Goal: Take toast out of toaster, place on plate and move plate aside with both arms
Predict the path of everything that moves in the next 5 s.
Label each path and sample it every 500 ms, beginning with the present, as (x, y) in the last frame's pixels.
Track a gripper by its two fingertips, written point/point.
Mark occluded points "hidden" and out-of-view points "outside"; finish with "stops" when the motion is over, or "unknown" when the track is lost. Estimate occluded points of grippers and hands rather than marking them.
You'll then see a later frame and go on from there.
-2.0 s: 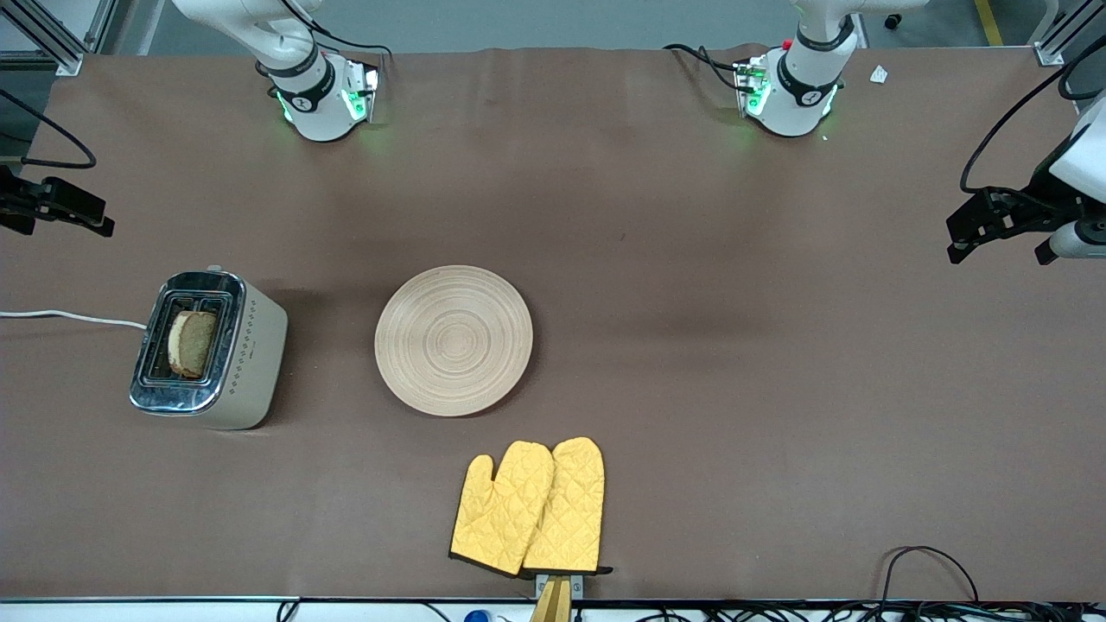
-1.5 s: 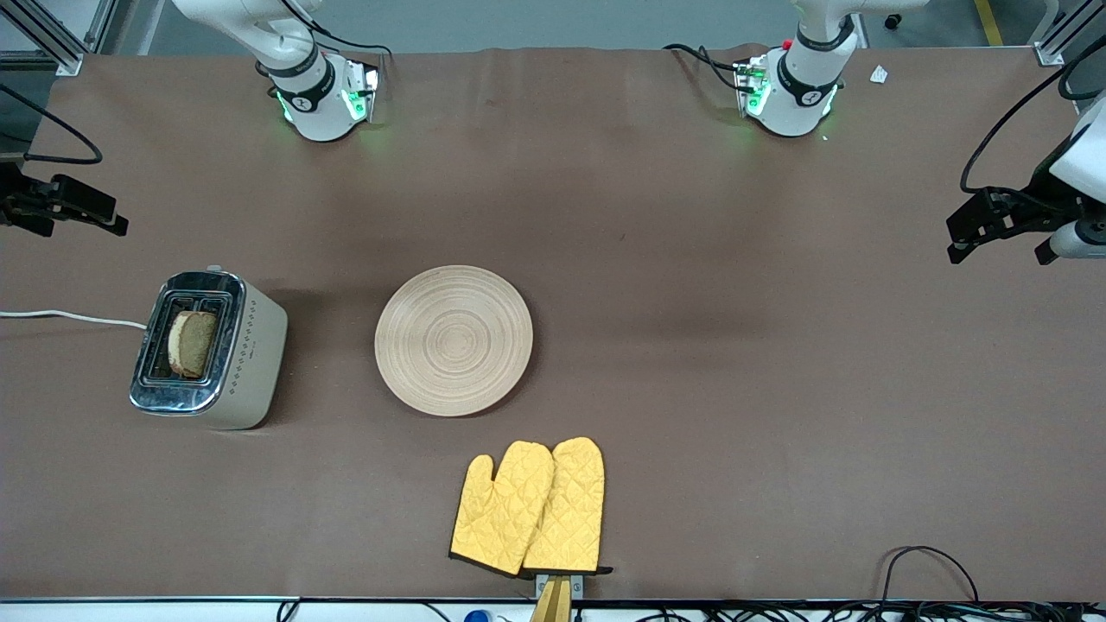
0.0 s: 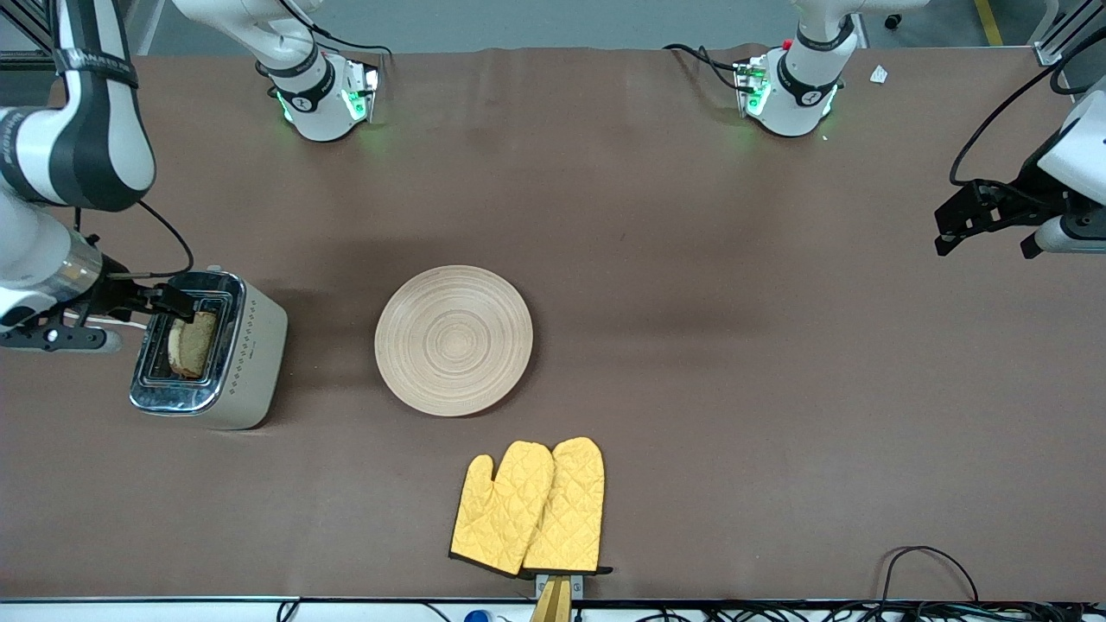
slice of toast: (190, 342) (190, 342) (190, 342) (190, 342) (248, 336) (306, 330) (394, 328) (438, 334) (438, 337) (426, 336) (415, 335)
robot's right gripper: (128, 316)/(187, 317) (139, 331)/(193, 333) (162, 336)/(191, 337) (175, 334)/(179, 335) (127, 286)/(132, 286) (246, 301)/(250, 301) (380, 323)/(383, 322) (422, 328)/(425, 328) (415, 324)/(418, 324) (405, 323)/(408, 323) (380, 332)/(388, 332)

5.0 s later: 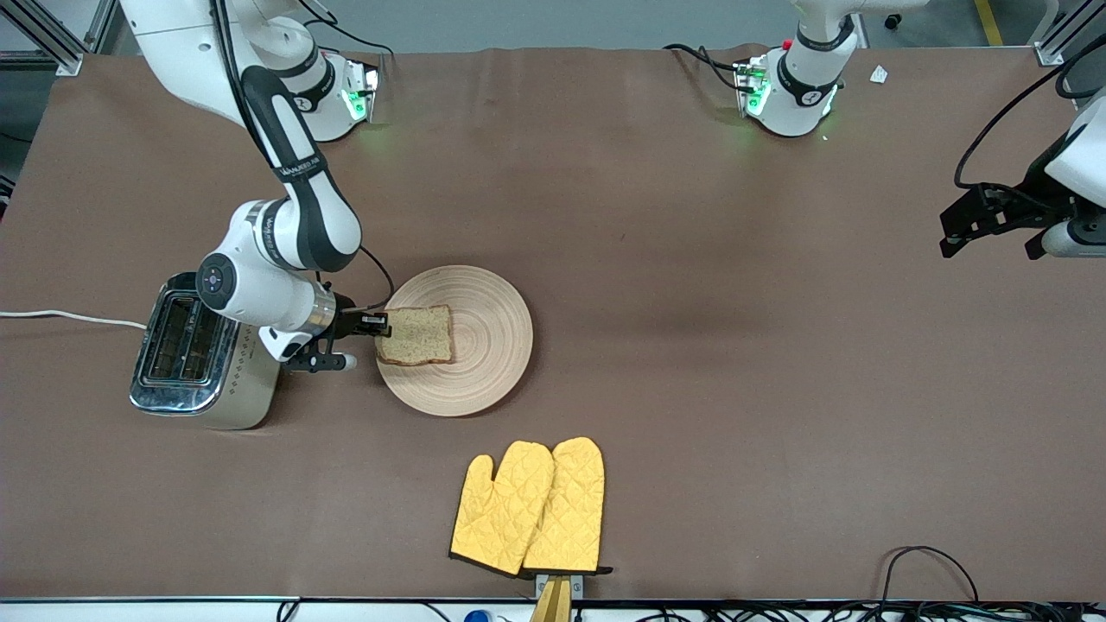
slice of toast: (415, 335) (416, 336) (417, 336) (418, 337) (418, 337) (418, 337) (418, 337) (418, 337) (413, 338) (440, 347) (524, 353)
round wooden plate: (453, 340) (453, 340) (453, 340) (453, 340) (453, 340) (453, 340) (453, 340) (453, 340) (448, 342) (477, 353) (563, 360)
robot's left gripper: (947, 252)/(1025, 253) (933, 253)/(1008, 254) (897, 246)/(964, 254) (768, 281)/(817, 287) (616, 330)/(656, 330) (538, 346)/(574, 342) (513, 343)/(547, 343) (495, 337)/(520, 339) (503, 341)/(509, 342) (526, 362)/(530, 363) (607, 371)/(611, 373)
robot's right gripper: (380, 332)/(387, 332) (349, 338)/(387, 334) (287, 344)/(335, 338) (167, 315)/(227, 310) (78, 271)/(148, 269) (29, 242)/(105, 239) (24, 233)/(98, 228) (28, 233)/(102, 227) (39, 234)/(113, 227) stops

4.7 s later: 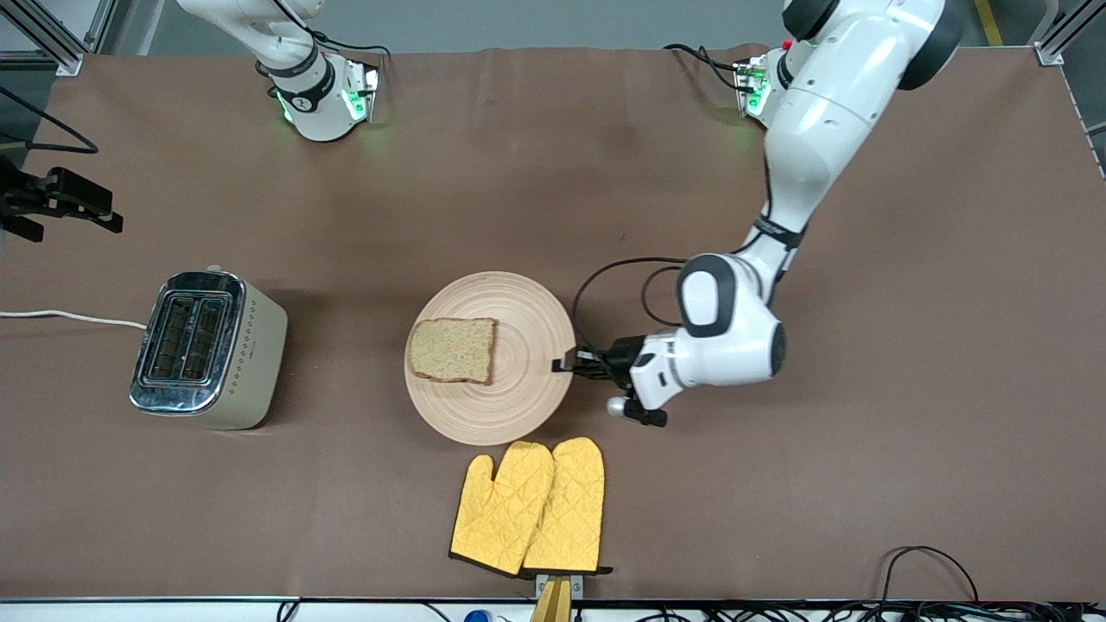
slice of toast: (453, 351) (578, 355) (704, 359) (729, 356) (749, 353) stops
round wooden plate: (491, 358) (619, 362) (747, 366) (769, 363) (786, 360) stops
robot's left gripper: (554, 368)/(559, 369) (672, 378)/(674, 380) (817, 378)/(818, 380) (850, 369)/(851, 371) (850, 368)/(851, 370) (881, 368)/(886, 379) (940, 372)/(964, 391) (946, 363)/(999, 379) (944, 295)/(1013, 300) (966, 257)/(1041, 262) (932, 232)/(1013, 238)
robot's right gripper: (44, 234)/(118, 226) (45, 234)/(119, 226) (44, 234)/(118, 226) (40, 231)/(114, 223) (14, 218)/(91, 211) (10, 210)/(85, 210) (16, 212)/(91, 210) (29, 214)/(104, 210) stops

